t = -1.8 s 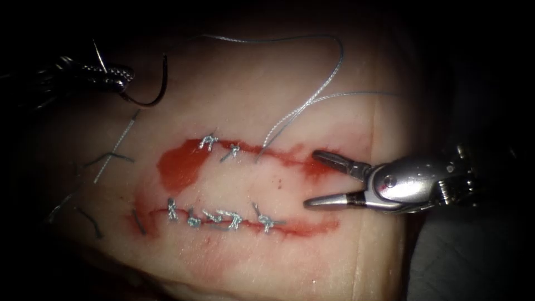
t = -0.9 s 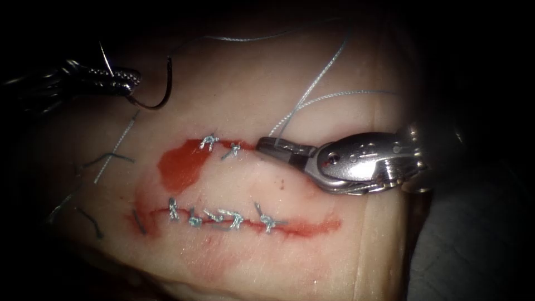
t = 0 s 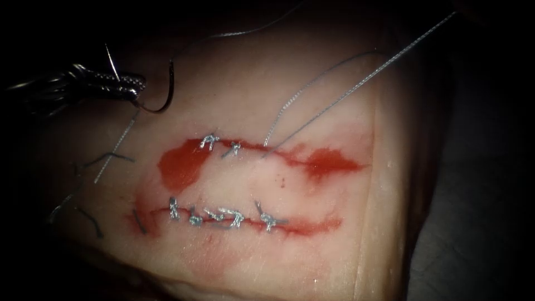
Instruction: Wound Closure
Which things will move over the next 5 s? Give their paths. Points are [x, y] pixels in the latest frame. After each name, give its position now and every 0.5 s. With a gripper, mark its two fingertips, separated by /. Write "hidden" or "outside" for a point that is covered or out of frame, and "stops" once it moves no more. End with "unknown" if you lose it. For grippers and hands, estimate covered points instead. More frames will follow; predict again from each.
curved suture needle: [143, 87] [144, 88] [145, 89] [145, 90] [146, 91] [147, 92] [147, 92] [149, 95] [153, 98] stops
pale green suture thread: [339, 71] [318, 115] [323, 105] [323, 105] [323, 105] [317, 98] [310, 90] [312, 83] [326, 75] [340, 76] [344, 75]
left gripper: [145, 81]/[140, 92] [145, 82]/[141, 93] [146, 84]/[142, 95] [147, 84]/[143, 96] [149, 85]/[145, 97] [150, 86]/[146, 97] [150, 86]/[146, 98] [153, 89]/[148, 101] [157, 93]/[153, 104] stops
right gripper: [460, 7]/[456, 13] [344, 138]/[334, 193] [345, 217]/[354, 271] [344, 184]/[346, 237] [300, 153]/[294, 190] [261, 144]/[252, 166] [250, 151]/[245, 164] [300, 128]/[298, 135] [419, 71]/[417, 77] [471, 48]/[466, 60] [441, 48]/[432, 76]

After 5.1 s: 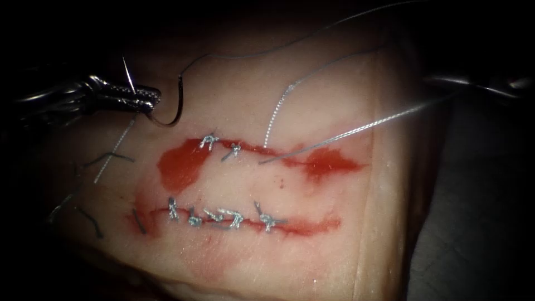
curved suture needle: [155, 100] [156, 101] [157, 101] [158, 102] [160, 103] [160, 104] [161, 105] [161, 106] stops
pale green suture thread: [345, 74] [346, 75] [347, 75] [346, 76] [348, 79] [348, 69] [350, 72] [354, 77] [366, 88] stops
left gripper: [160, 94]/[155, 106] [161, 95]/[156, 107] [162, 95]/[157, 107] [163, 96]/[158, 108] [165, 97]/[160, 109] [165, 98]/[160, 110] [166, 100]/[162, 111] [167, 101]/[163, 112] [168, 101]/[164, 113] stops
right gripper: [436, 48]/[425, 79] [379, 78]/[366, 118] [322, 107]/[308, 157] [276, 138]/[264, 186] [241, 161]/[237, 183] [269, 145]/[267, 152] [380, 112]/[378, 119] [461, 98]/[457, 110] [420, 159]/[407, 195] [385, 133]/[369, 167] [337, 119]/[320, 145]

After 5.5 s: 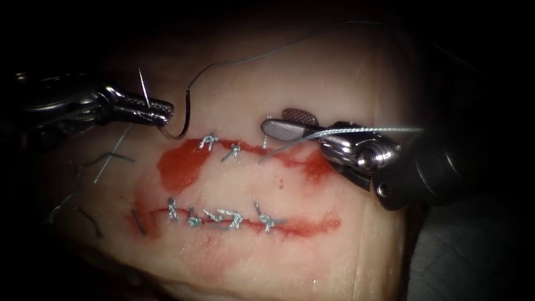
curved suture needle: [166, 113] [166, 113] [166, 114] [166, 114] [167, 115] [167, 115] [160, 115] [148, 130] [139, 142] stops
pale green suture thread: [363, 85] [359, 82] [358, 79] [358, 80] [354, 77] [341, 77] [338, 79] [328, 83] [321, 87] stops
left gripper: [173, 109]/[169, 120] [173, 109]/[169, 120] [173, 110]/[169, 120] [174, 110]/[170, 121] [175, 110]/[171, 121] [175, 110]/[171, 121] [171, 118]/[168, 129] [141, 109]/[122, 159] [142, 99]/[106, 166] [273, 90]/[213, 87] [403, 80]/[319, 8]
right gripper: [283, 113]/[262, 126] [269, 119]/[251, 132] [264, 121]/[247, 131] [264, 124]/[244, 136] [258, 114]/[256, 118] [283, 78]/[280, 82] [311, 69]/[288, 79] [355, 116]/[338, 134] [392, 159]/[381, 184] [402, 184]/[394, 211] [411, 210]/[406, 239]

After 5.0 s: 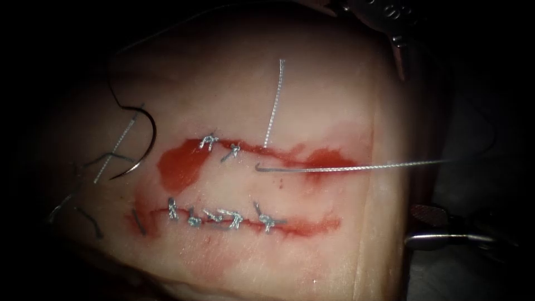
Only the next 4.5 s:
pale green suture thread: [321, 87] [319, 89] [317, 91] [308, 88] [271, 74] [244, 81] [244, 104] [253, 110] stops
left gripper: [403, 80]/[319, 8] [428, 93]/[372, 50] [452, 107]/[426, 92] [451, 101]/[447, 108] [342, 38]/[339, 42] [233, 54]/[235, 63] [217, 116]/[217, 123] [211, 149]/[212, 158] [210, 156]/[211, 164] [210, 156]/[211, 164]
right gripper: [411, 210]/[406, 239] [407, 212]/[402, 242] [404, 213]/[398, 244] [398, 199]/[393, 229] [368, 133]/[361, 158] [267, 114]/[254, 144] [203, 125]/[191, 153] [211, 102]/[197, 124] [215, 96]/[201, 116] [215, 96]/[201, 116]

